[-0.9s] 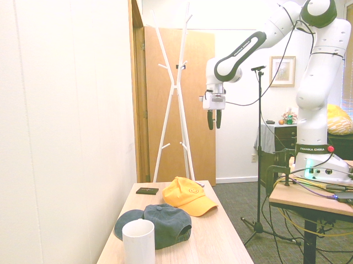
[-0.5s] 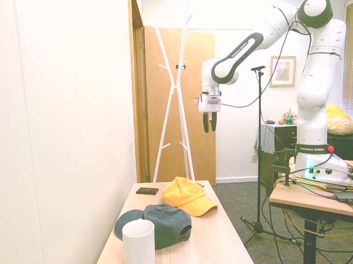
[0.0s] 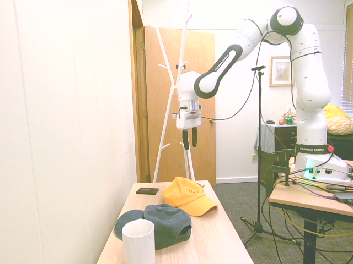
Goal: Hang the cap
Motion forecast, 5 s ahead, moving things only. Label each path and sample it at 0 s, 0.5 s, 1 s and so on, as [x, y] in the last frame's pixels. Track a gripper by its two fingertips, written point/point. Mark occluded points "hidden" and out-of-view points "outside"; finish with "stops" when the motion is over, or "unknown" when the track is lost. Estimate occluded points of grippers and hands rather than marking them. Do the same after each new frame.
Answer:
yellow baseball cap: [189, 196] [189, 196] [189, 196] [189, 196] [189, 196] [189, 196] [188, 193] [186, 174] [190, 140] [193, 102] [194, 76]
robot gripper: [187, 150]/[195, 147] [175, 164]/[184, 160] [175, 172]/[183, 167] [175, 180]/[183, 174] [176, 182]/[181, 178] [178, 182]/[180, 180] [177, 179]/[179, 178] [180, 158]/[181, 157] [185, 123]/[187, 122] [189, 86]/[190, 85] [190, 61]/[191, 60]

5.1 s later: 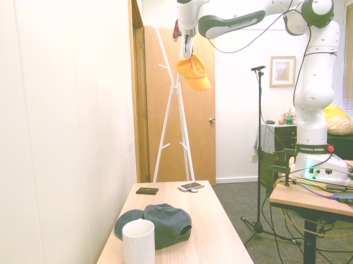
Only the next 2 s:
yellow baseball cap: [194, 72] [188, 71] [185, 74] [184, 79] [182, 82]
robot gripper: [190, 57]/[191, 56] [184, 58]/[185, 56] [181, 61]/[183, 60] [179, 66]/[182, 63] [178, 70]/[181, 66]

